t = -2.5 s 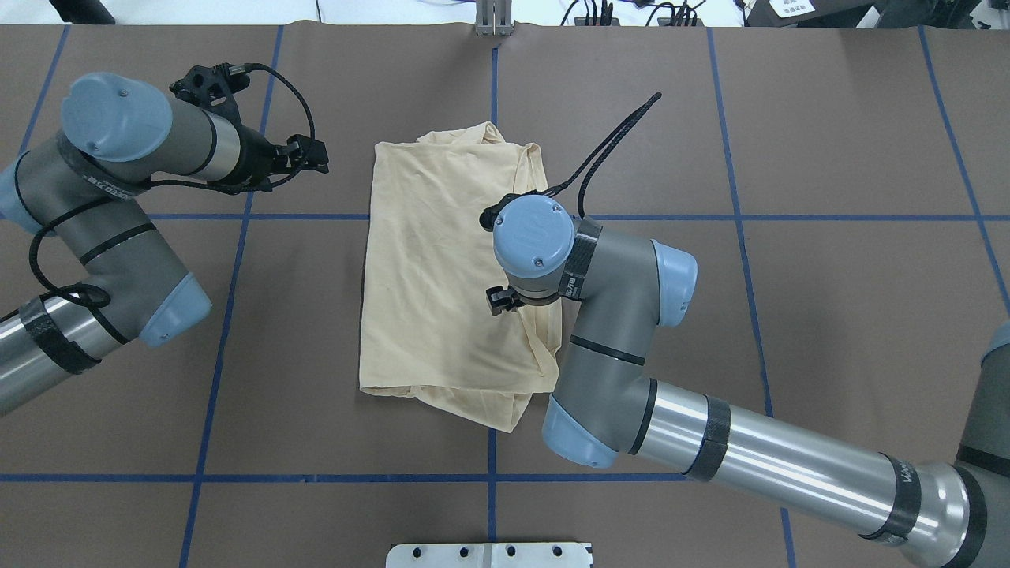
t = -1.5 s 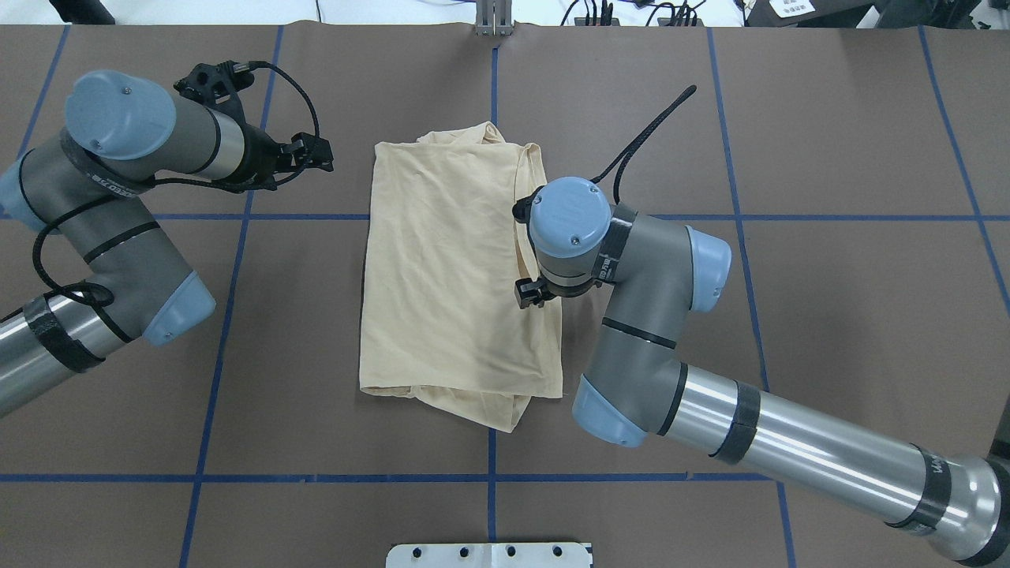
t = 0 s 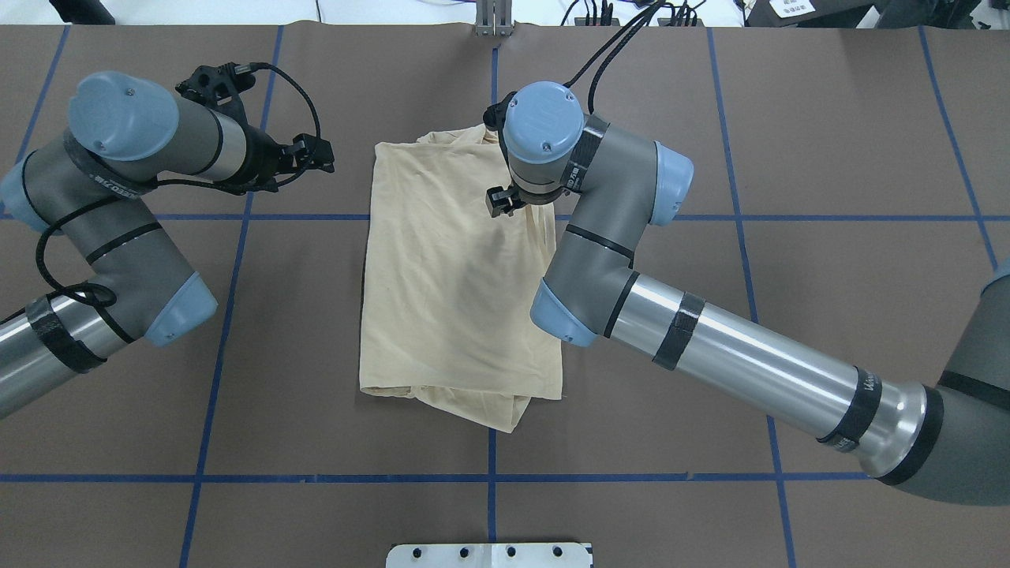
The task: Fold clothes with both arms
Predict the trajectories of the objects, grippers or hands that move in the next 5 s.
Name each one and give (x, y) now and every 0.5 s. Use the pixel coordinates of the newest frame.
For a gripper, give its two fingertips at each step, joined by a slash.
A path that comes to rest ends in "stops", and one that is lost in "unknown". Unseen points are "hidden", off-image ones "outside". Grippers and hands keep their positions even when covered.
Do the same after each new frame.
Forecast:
robot's left gripper: (278, 184)/(329, 167) (278, 185)/(329, 167) (279, 184)/(330, 167) (282, 186)/(333, 169) (303, 214)/(353, 188) (306, 281)/(347, 246) (330, 367)/(372, 334) (350, 393)/(390, 363) (360, 392)/(400, 364) (356, 393)/(394, 366) (366, 390)/(392, 373)
robot's right gripper: (511, 210)/(563, 190) (522, 206)/(571, 187) (546, 189)/(596, 169) (552, 183)/(602, 164) (549, 203)/(604, 192) (542, 239)/(600, 239) (531, 266)/(591, 271) stops

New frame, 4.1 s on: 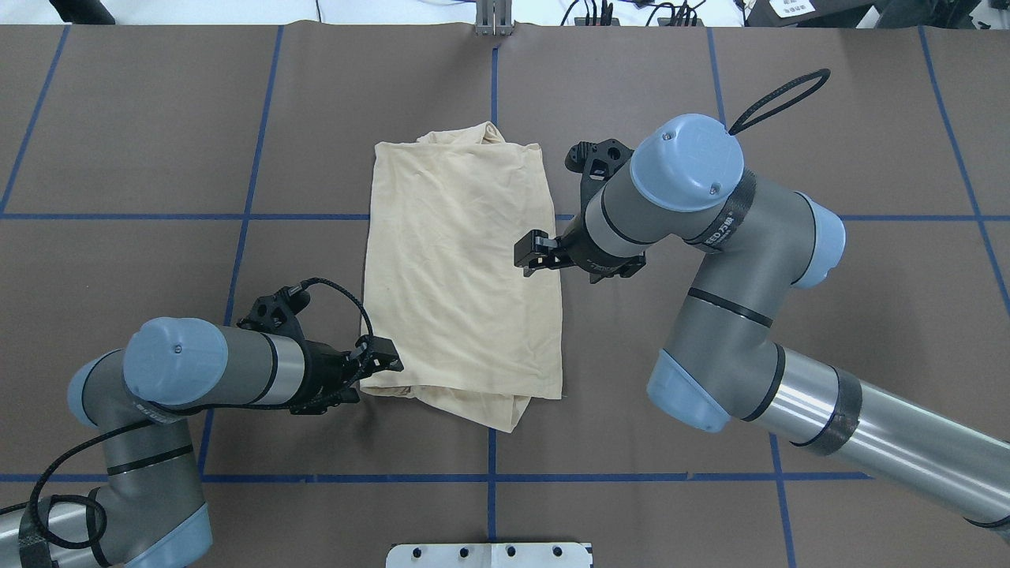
robot's left gripper: (359, 393)/(399, 364) (356, 393)/(394, 366) (372, 387)/(388, 376) (382, 391)/(384, 390) stops
robot's right gripper: (528, 270)/(588, 276) (528, 271)/(588, 277) (528, 272)/(589, 277) (526, 277)/(587, 283) (492, 337)/(552, 356) (480, 391)/(535, 419) (485, 397)/(538, 427) (490, 400)/(534, 426) (494, 402)/(527, 421) (501, 401)/(517, 411) (504, 402)/(515, 408)

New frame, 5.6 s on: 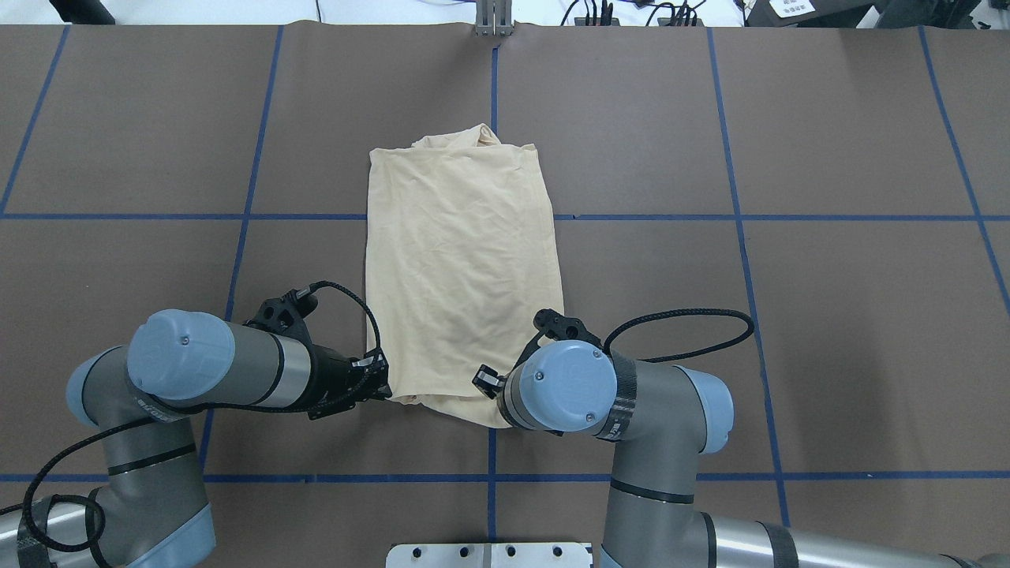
cream shirt: (462, 276) (462, 276) (462, 276) (462, 276) (462, 276) (462, 276) (465, 285) (464, 321) (456, 319) (451, 300) (447, 286)
robot's left gripper: (387, 391)/(388, 390) (387, 391)/(388, 390) (386, 391)/(388, 390) (386, 390)/(387, 390) (386, 390)/(387, 390) (386, 390)/(388, 389) (389, 393)/(391, 392) (405, 458)/(406, 457) (401, 472)/(403, 471) (372, 384)/(374, 383) (341, 273)/(343, 272)
robot's right gripper: (503, 400)/(516, 408) (499, 397)/(518, 408) (495, 382)/(525, 403) (497, 381)/(527, 404) (500, 385)/(520, 401) (509, 390)/(510, 391) (518, 398)/(520, 399) (527, 438)/(529, 440) (528, 400)/(530, 401) (516, 296)/(518, 298) (491, 239)/(493, 240)

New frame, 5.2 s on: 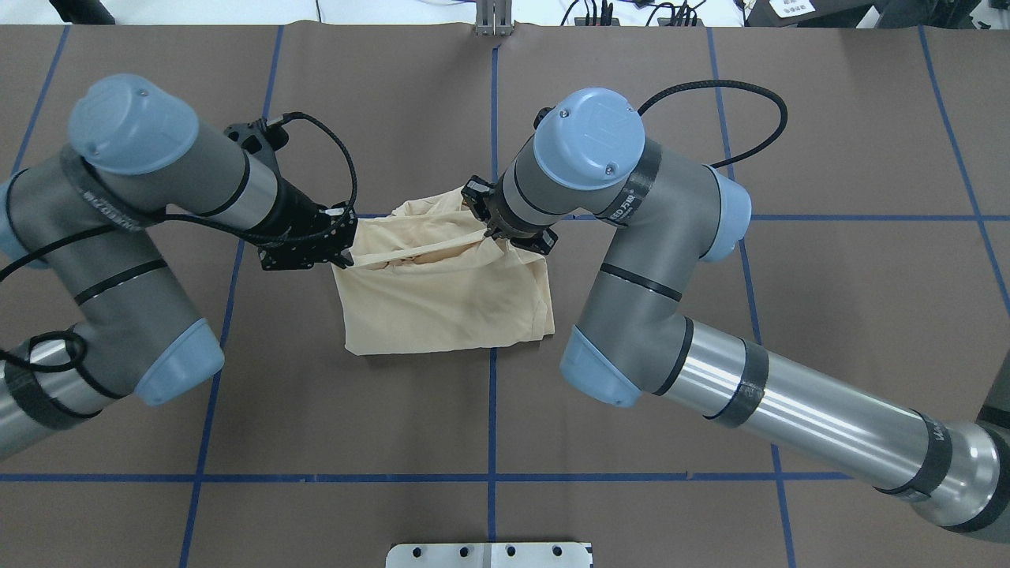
robot's left gripper: (350, 257)/(351, 256) (349, 228)/(350, 227) (362, 216)/(364, 216) (363, 215)/(364, 215) (339, 208)/(368, 192) (287, 182)/(338, 156) (252, 173)/(304, 150) (242, 175)/(295, 152) (233, 176)/(286, 154) (226, 174)/(278, 151) (207, 163)/(261, 143)
robot's right gripper: (490, 228)/(492, 229) (483, 207)/(485, 209) (477, 198)/(479, 199) (478, 198)/(479, 199) (474, 175)/(499, 195) (452, 164)/(502, 196) (413, 234)/(469, 253) (414, 257)/(471, 258) (414, 207)/(469, 205) (416, 178)/(471, 176) (429, 153)/(485, 151)

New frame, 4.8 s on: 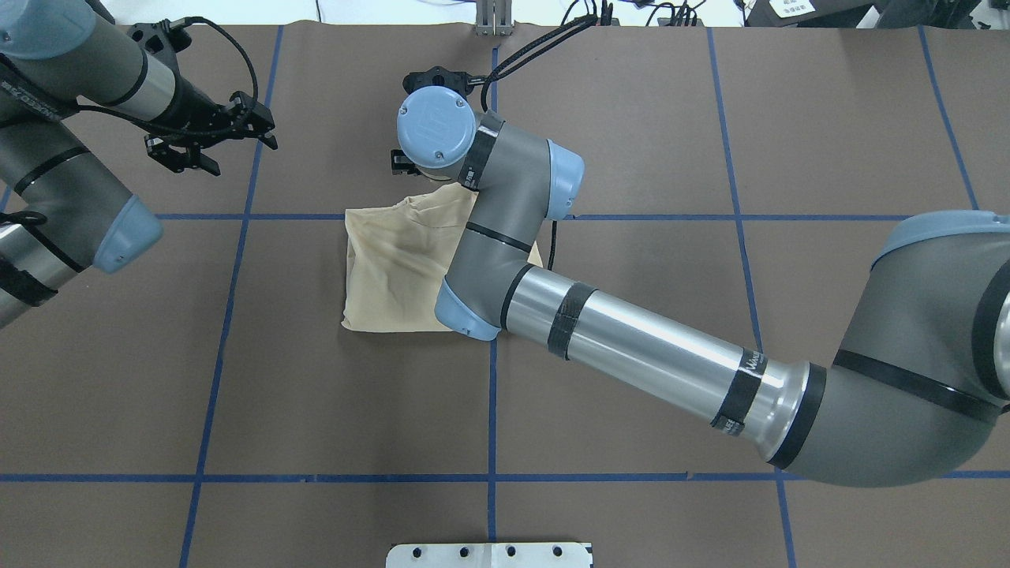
robot's left gripper: (221, 170)/(273, 146) (166, 154)/(222, 140) (97, 126)/(156, 117) (41, 111)/(104, 111) (1, 128)/(66, 136) outside outside outside outside outside outside
robot's right gripper: (419, 169)/(474, 167) (471, 139)/(527, 137) (600, 129)/(659, 123) (726, 149)/(787, 143) (833, 154)/(899, 147) (941, 171)/(1007, 163) outside outside outside stops

